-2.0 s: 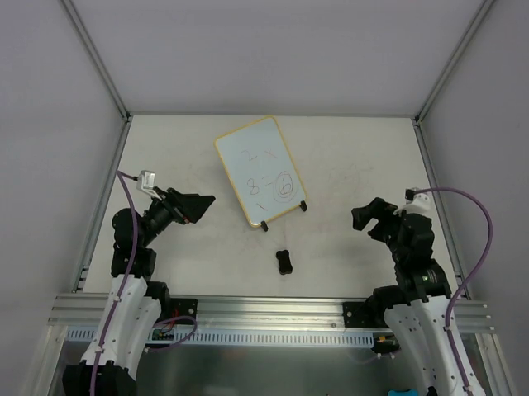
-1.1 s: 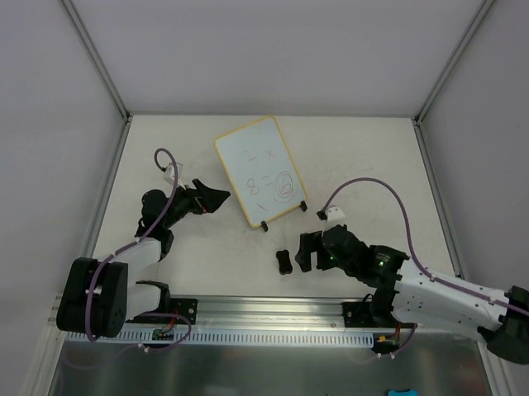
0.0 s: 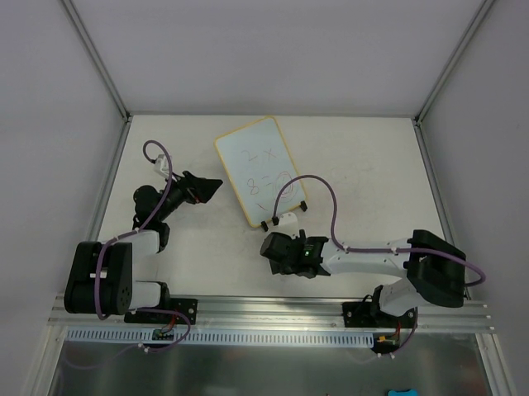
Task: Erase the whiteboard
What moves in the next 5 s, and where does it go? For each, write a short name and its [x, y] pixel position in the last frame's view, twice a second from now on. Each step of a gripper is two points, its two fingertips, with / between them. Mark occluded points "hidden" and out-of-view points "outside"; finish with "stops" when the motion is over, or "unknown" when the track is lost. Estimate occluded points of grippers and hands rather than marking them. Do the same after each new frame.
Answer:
small black eraser: [284, 262] [284, 262] [284, 262] [287, 252] [292, 229] [289, 208] [281, 194] [273, 179] [265, 165] [262, 158] [257, 154]
robot's left gripper: [207, 178]/[221, 180] [207, 178]/[221, 180] [207, 178]/[221, 180] [209, 179]/[223, 182] [216, 183]/[227, 183] [228, 176]/[238, 177] [232, 173]/[239, 174] [234, 172]/[239, 173] [238, 173]/[240, 173] [241, 176]/[241, 176] [242, 176]/[242, 176]
robot's right gripper: [275, 262]/[294, 258] [273, 264]/[288, 260] [279, 264]/[287, 262] [282, 259]/[290, 258] [290, 232]/[298, 230] [287, 208]/[295, 206] [279, 199]/[287, 197] [271, 185]/[279, 182] [262, 171]/[270, 169] [259, 162]/[267, 159] [255, 158]/[262, 155]

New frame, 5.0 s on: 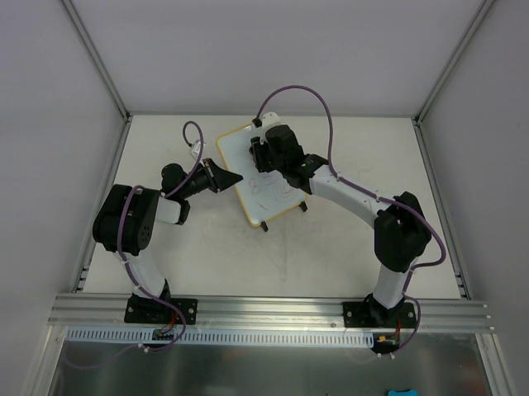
small black eraser: [256, 154] [253, 151] [242, 156] [245, 155] [252, 151] [265, 147] [269, 151] [253, 160] [248, 167] [260, 163] [267, 165]
robot's right gripper: [255, 157]/[262, 154] [251, 152]/[258, 149] [239, 158]/[246, 154] [235, 160]/[242, 156] [241, 156]/[248, 152] [264, 150]/[271, 148] [273, 150]/[280, 149] [255, 159]/[261, 156] [240, 170]/[246, 167] [256, 166]/[262, 164] [278, 161]/[284, 160]

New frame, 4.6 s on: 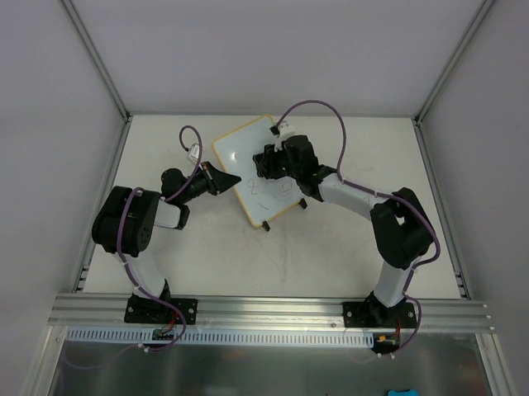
small black eraser: [262, 163] [268, 165] [273, 166] [257, 182] [258, 189] [274, 185] [293, 178] [290, 179] [271, 186] [254, 195] [244, 202]
robot's right gripper: [259, 166]/[265, 164] [280, 161]/[286, 160] [275, 164]/[282, 162] [250, 186]/[256, 183] [245, 192]/[252, 189] [271, 187]/[277, 186] [289, 180]/[295, 179] [288, 179]/[294, 178] [279, 182]/[286, 181] [250, 198]/[257, 195] [239, 207]/[245, 203]

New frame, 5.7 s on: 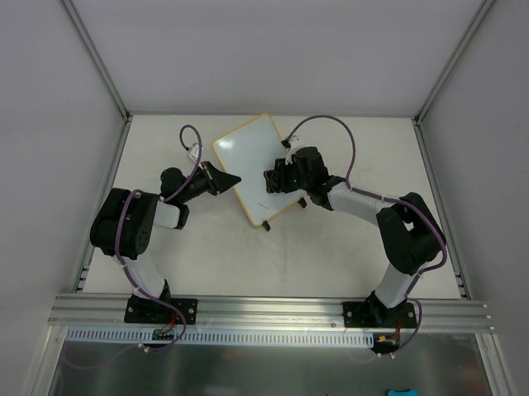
small black eraser: [273, 178] [296, 169] [300, 172] [292, 178] [276, 190] [257, 205] [267, 204] [286, 199] [294, 195] [294, 182] [304, 174]
robot's right gripper: [268, 182]/[274, 181] [294, 169]/[299, 169] [296, 175]/[302, 174] [292, 176]/[299, 175] [262, 195]/[269, 193] [249, 208]/[255, 206] [259, 205]/[264, 203] [288, 200]/[294, 199] [289, 198]/[295, 197] [290, 182]/[296, 182] [300, 175]/[306, 176]

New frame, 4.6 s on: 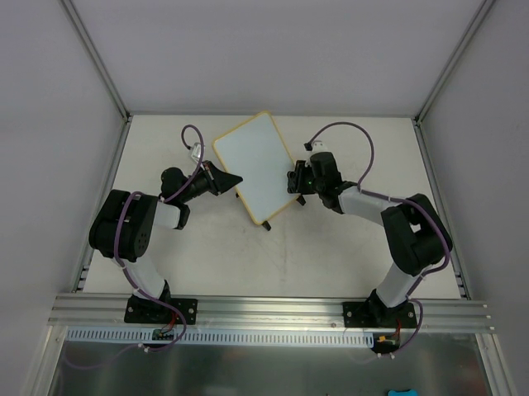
small black eraser: [294, 180] [306, 173] [308, 171] [310, 168] [303, 182] [302, 182] [299, 175] [296, 165] [296, 154] [315, 167] [331, 219]
robot's right gripper: [290, 182]/[296, 182] [301, 175]/[308, 175] [309, 181]/[315, 181] [306, 167]/[313, 166] [300, 183]/[306, 182] [298, 183]/[305, 182] [295, 177]/[302, 176] [292, 166]/[299, 165] [291, 151]/[298, 150] [312, 153]/[320, 153] [327, 228]/[334, 229]

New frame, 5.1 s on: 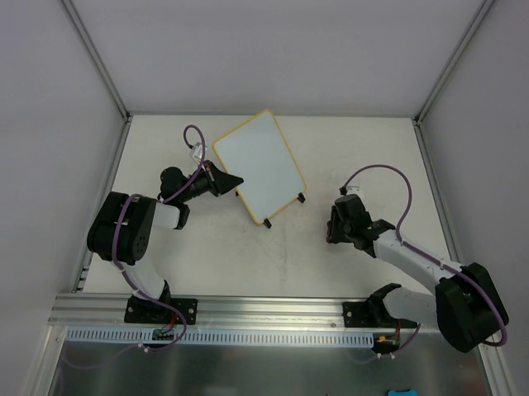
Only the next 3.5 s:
small black eraser: [334, 230] [342, 240] stops
robot's left gripper: [244, 179]/[244, 179] [243, 180]/[243, 180] [240, 181]/[241, 181] [240, 184]/[241, 184] [238, 190]/[241, 191] [234, 196]/[243, 200] [220, 201]/[233, 210] [198, 209]/[216, 218]
robot's right gripper: [329, 232]/[336, 232] [328, 241]/[352, 244] [329, 237]/[353, 240] [329, 234]/[354, 237] [329, 233]/[354, 236] [329, 232]/[354, 235] [329, 224]/[356, 226] [329, 230]/[354, 229]

